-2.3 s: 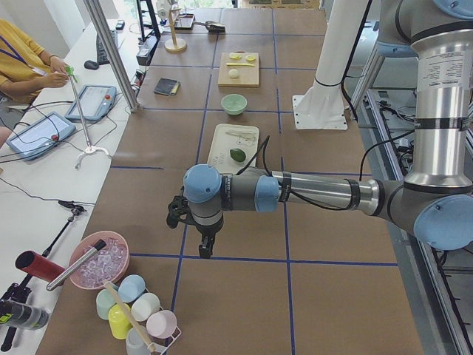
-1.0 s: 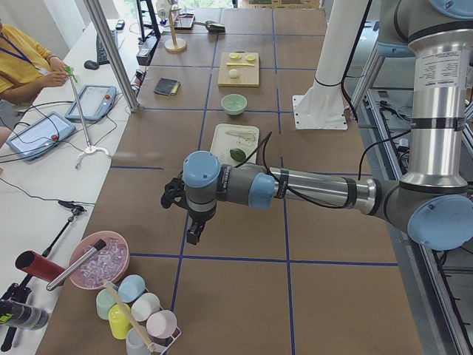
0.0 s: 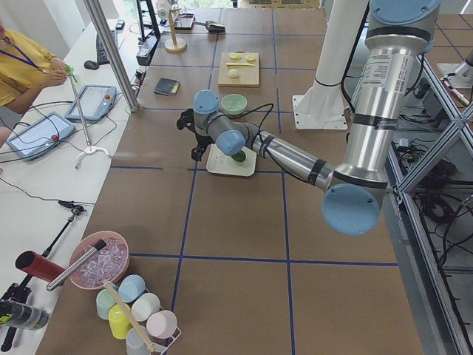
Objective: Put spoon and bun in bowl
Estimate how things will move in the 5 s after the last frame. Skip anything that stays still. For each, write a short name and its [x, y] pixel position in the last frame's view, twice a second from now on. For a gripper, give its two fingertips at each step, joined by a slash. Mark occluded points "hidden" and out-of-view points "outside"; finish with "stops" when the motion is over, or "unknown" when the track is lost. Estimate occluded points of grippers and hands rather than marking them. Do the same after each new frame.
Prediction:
white spoon: hidden hidden [239, 135] [239, 135] [239, 135] [239, 135] [237, 128] [233, 115] [229, 101] [226, 101] hidden
robot's left gripper: [203, 152]/[214, 138] [224, 136]/[232, 123] [230, 136]/[237, 125] [229, 138]/[235, 129] [232, 138]/[236, 131] [234, 135]/[234, 135] [234, 129]/[234, 128] [228, 105]/[228, 104] [223, 98]/[224, 97] [217, 104]/[222, 95] [210, 114]/[217, 104]
robot's right gripper: [237, 8]/[235, 2] [238, 9]/[236, 4] [240, 11]/[237, 6] [240, 12]/[237, 7] [240, 12]/[238, 8] [240, 12]/[238, 8] [240, 12]/[238, 8] [240, 12]/[238, 8] [240, 12]/[238, 8] [240, 13]/[238, 9] [239, 31]/[238, 25]

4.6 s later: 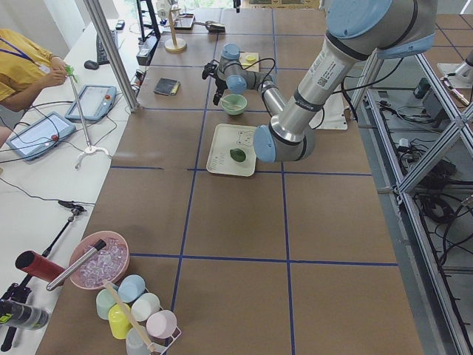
robot's left gripper: [216, 105]/[221, 95] [209, 115]/[216, 105] [201, 128]/[210, 118] [200, 130]/[210, 120] [200, 130]/[210, 120] [200, 130]/[210, 120] [200, 130]/[210, 120] [200, 129]/[210, 118] [201, 127]/[211, 116] stops
robot's right gripper: [240, 14]/[238, 10] [238, 34]/[238, 28] [237, 62]/[238, 55] [233, 73]/[234, 66] [233, 76]/[234, 68] [234, 76]/[235, 69] [234, 75]/[235, 72] [234, 73]/[235, 72] [233, 74]/[234, 72] [233, 87]/[234, 85] [234, 95]/[236, 92]

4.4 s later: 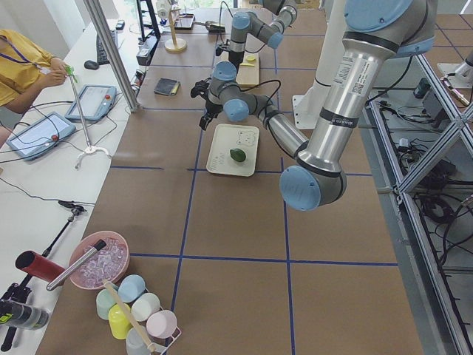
robot's left gripper: [204, 129]/[214, 118] [204, 129]/[214, 118] [204, 129]/[214, 118] [199, 141]/[211, 131] [176, 178]/[193, 166] [170, 225]/[188, 205] [198, 255]/[211, 230] [201, 259]/[214, 234] [207, 261]/[217, 235] [213, 257]/[217, 230] [213, 255]/[217, 228]
robot's right gripper: [232, 85]/[233, 83] [234, 94]/[236, 91] [235, 97]/[238, 92] [234, 85]/[239, 78] [230, 50]/[233, 44] [234, 25]/[233, 19] [241, 16]/[239, 10] stops

